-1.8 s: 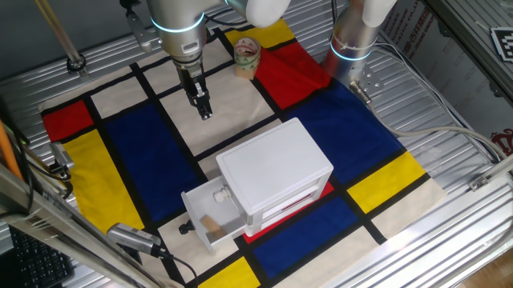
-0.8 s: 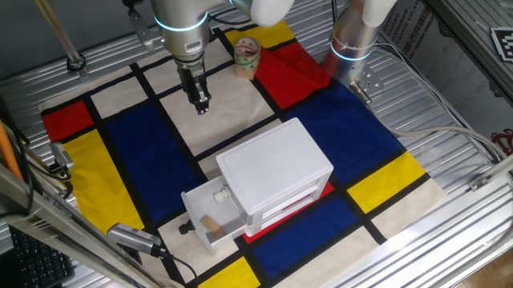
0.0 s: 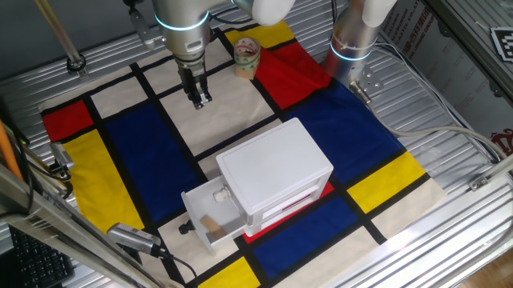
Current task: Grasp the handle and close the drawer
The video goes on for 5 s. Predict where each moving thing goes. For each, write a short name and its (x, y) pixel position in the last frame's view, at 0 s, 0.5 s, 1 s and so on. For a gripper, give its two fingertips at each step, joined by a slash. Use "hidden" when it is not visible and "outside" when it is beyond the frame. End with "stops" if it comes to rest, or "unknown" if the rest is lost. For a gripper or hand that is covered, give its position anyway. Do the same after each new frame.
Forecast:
robot gripper: (197, 108)/(211, 102) (197, 108)/(212, 102) (197, 108)/(212, 102) (197, 108)/(212, 101) (198, 108)/(212, 101) (198, 108)/(213, 100) (198, 108)/(213, 100) (198, 108)/(213, 100) (198, 108)/(213, 100) (193, 111)/(207, 104) (172, 127)/(184, 120)

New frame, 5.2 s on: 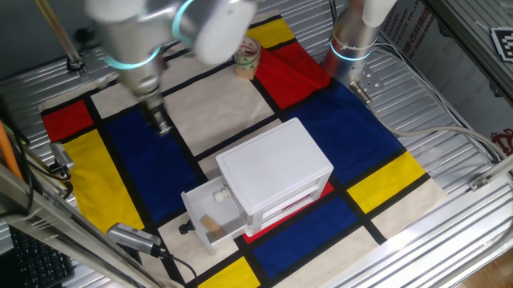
robot gripper: (160, 136)/(172, 130) (138, 168)/(148, 162) (143, 184)/(154, 178) (149, 200)/(160, 194) (154, 216)/(166, 210) (159, 222)/(172, 216) (165, 228)/(178, 222) (170, 233)/(183, 227) (177, 237)/(190, 231) stops

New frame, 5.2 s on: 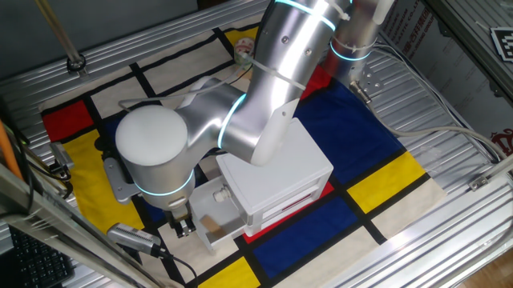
robot gripper: (181, 237)/(193, 230) (182, 238)/(193, 233) (183, 239)/(194, 235) (184, 241)/(194, 236) stops

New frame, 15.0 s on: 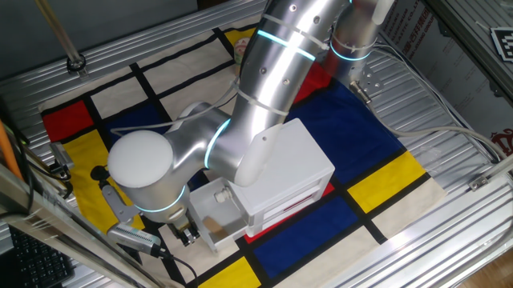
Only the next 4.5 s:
white plastic drawer with black handle: (222, 211) (222, 211) (222, 211) (222, 211) (222, 211) (222, 211) (223, 211) (226, 209) (228, 208) (231, 206)
robot gripper: (186, 244)/(198, 238) (186, 245)/(198, 238) (186, 244)/(198, 237) (185, 245)/(197, 238) (186, 245)/(198, 238) (185, 246)/(198, 239) (188, 245)/(200, 238) (190, 243)/(202, 236) (193, 240)/(205, 233) (197, 237)/(209, 230)

